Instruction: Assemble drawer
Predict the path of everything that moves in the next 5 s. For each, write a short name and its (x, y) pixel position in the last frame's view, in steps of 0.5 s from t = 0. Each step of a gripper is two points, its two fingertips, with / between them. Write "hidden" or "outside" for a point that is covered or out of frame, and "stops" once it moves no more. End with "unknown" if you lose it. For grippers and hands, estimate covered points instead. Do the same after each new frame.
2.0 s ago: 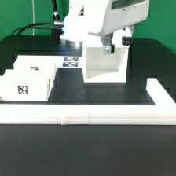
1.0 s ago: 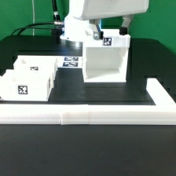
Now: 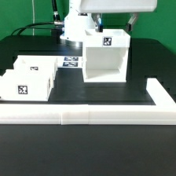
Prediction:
white drawer housing: (106, 56) (106, 56) (106, 56) (107, 56) (107, 58) (109, 66) (112, 75) (113, 74) (118, 70) (124, 70) (129, 72)
gripper: (101, 32)/(125, 31) (115, 34)/(139, 34) (116, 41)/(135, 40) (125, 40)/(127, 40) (125, 40)/(126, 40) (129, 49)/(131, 49) (135, 56)/(137, 56) (137, 56)/(139, 56) (140, 56)/(141, 56) (138, 55)/(140, 55) (137, 59)/(138, 59)

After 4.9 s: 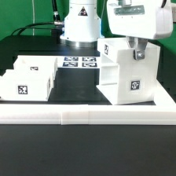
white drawer housing: (129, 71) (133, 75) (138, 78) stops
gripper: (137, 58)/(138, 58) (139, 63)/(139, 64) (145, 69)/(146, 69) (145, 69)/(146, 69) (142, 65)/(154, 70) (134, 52)/(154, 54) (124, 34)/(150, 33) (95, 39)/(128, 37) (76, 44)/(109, 40) (50, 50)/(82, 48) (38, 65)/(69, 63)

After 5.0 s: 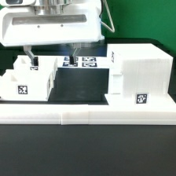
white drawer tray with knob: (26, 85) (26, 85) (26, 85) (26, 85) (26, 85) (26, 86) (40, 84) (46, 85) (54, 87) (64, 88) (71, 89)
gripper: (38, 65)/(69, 63) (34, 71)/(64, 69) (35, 86)/(63, 85) (35, 87)/(63, 86) (47, 86)/(51, 86) (48, 86)/(50, 86) (58, 85)/(60, 85) (61, 84)/(63, 83) (65, 85)/(67, 84) (63, 85)/(64, 84) (65, 84)/(65, 83)

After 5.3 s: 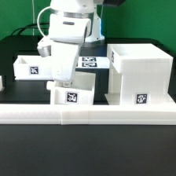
white drawer tray with knob: (73, 90) (79, 91) (84, 92) (87, 93) (88, 93) (90, 94) (93, 94) (95, 94) stops
gripper: (67, 85)/(67, 84) (70, 85)/(70, 84) (79, 86)/(79, 85) (80, 88)/(80, 87) (81, 89)/(81, 88) (81, 90)/(81, 89) (80, 90)/(80, 89) (85, 90)/(85, 90) (87, 91)/(87, 90) (86, 91)/(86, 90) (85, 91)/(85, 90)

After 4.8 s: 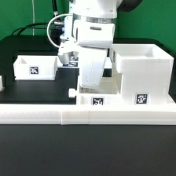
white drawer tray with knob: (98, 95) (95, 95) (100, 95) (103, 95) (103, 95) (102, 96) (102, 96) (102, 96) (102, 96) (103, 95) (105, 93)
gripper: (86, 91)/(86, 90) (84, 90)/(84, 90) (88, 91)/(88, 90) (91, 91)/(91, 91) (91, 91)/(90, 91) (90, 84)/(90, 75) (68, 77)/(68, 65) (57, 83)/(57, 71) (59, 91)/(58, 78) (68, 95)/(66, 81) (80, 95)/(79, 80)

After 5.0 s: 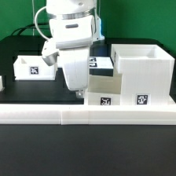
white drawer tray with knob: (105, 93) (109, 94) (117, 95) (123, 95) (127, 95) (130, 95) (132, 95) stops
gripper: (80, 95)/(79, 80) (80, 95)/(78, 80) (96, 97)/(92, 81) (83, 96)/(82, 81) (89, 97)/(89, 81) (99, 96)/(99, 80) (85, 99)/(84, 83) (59, 79)/(61, 66) (49, 65)/(55, 56) (41, 66)/(58, 59) (36, 62)/(58, 57)

